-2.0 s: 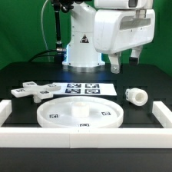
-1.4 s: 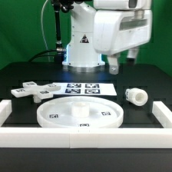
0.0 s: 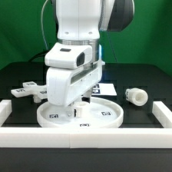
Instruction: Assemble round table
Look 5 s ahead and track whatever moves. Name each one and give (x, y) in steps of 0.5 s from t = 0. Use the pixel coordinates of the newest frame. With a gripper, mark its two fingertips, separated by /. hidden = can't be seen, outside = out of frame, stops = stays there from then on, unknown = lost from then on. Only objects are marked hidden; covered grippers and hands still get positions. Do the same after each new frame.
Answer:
white round tabletop: (80, 114) (79, 114) (82, 115) (98, 117) (112, 117) (115, 117) stops
gripper: (72, 116)/(84, 106) (74, 114)/(82, 108) (75, 114)/(83, 108) (95, 117)/(100, 110) (110, 118)/(114, 110) (111, 120)/(117, 109) (107, 108)/(116, 99) (106, 95)/(119, 88) (109, 91)/(131, 87) (128, 91)/(152, 88) (124, 87)/(148, 86)

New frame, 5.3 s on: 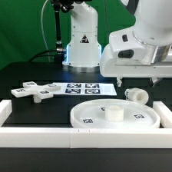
white cylindrical table leg: (137, 96) (137, 96) hidden hidden (132, 78) (134, 82) (133, 76) (131, 75) (131, 77) (127, 75) (123, 77)
gripper: (124, 86)/(148, 86) (125, 91)/(149, 91) (126, 98)/(147, 98) (129, 98)/(144, 98) (125, 81)/(140, 80) (125, 84)/(141, 82) (125, 79)/(141, 77) (123, 76)/(139, 74) (122, 75)/(140, 74) (117, 69)/(135, 68) (110, 76)/(127, 75)

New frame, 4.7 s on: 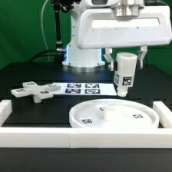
white cylindrical table leg: (126, 74) (121, 80) (117, 85) (117, 89) (116, 92) (115, 94) (114, 95) stops
gripper: (116, 70)/(134, 69) (110, 76)/(128, 75) (109, 82)/(126, 81) (108, 85)/(126, 84) (107, 89)/(125, 88) (105, 90)/(127, 89) (99, 81)/(127, 80) (99, 81)/(127, 80) (105, 82)/(133, 78) (102, 86)/(129, 82) (102, 87)/(129, 83)

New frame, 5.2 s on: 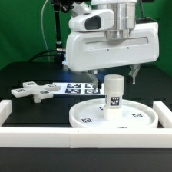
gripper: (101, 88)/(128, 84) (103, 90)/(125, 86) (106, 89)/(123, 87) (106, 88)/(124, 88) (106, 88)/(123, 89) (108, 87)/(121, 90) (114, 87)/(118, 90) (118, 86)/(117, 91) (115, 86)/(122, 92) (110, 86)/(130, 90) (107, 88)/(134, 89)

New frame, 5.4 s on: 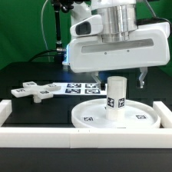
white round tabletop: (116, 116) (116, 116) (116, 116) (115, 117) (113, 117) (112, 117) (111, 117) (111, 117) (113, 116) (114, 116) (116, 115)
white cylindrical table leg: (116, 96) (116, 96) (116, 96) (115, 96) (114, 96) (112, 97) (112, 97) (112, 96) (114, 96) (115, 96) (116, 95)
gripper: (106, 90)/(136, 87) (106, 92)/(135, 87) (108, 93)/(129, 87) (110, 94)/(123, 87) (114, 95)/(116, 88) (118, 95)/(114, 88) (116, 94)/(114, 89) (115, 94)/(115, 89) (111, 94)/(121, 90) (110, 93)/(124, 91) (108, 92)/(126, 92)

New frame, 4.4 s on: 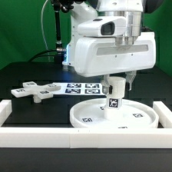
gripper: (110, 93)/(124, 91) (108, 93)/(126, 91) (106, 92)/(125, 93) (109, 91)/(123, 93) (110, 91)/(122, 94) (105, 90)/(129, 93) (106, 92)/(135, 92) (105, 93)/(134, 90) (108, 94)/(133, 90) (111, 96)/(129, 90) (116, 96)/(125, 89)

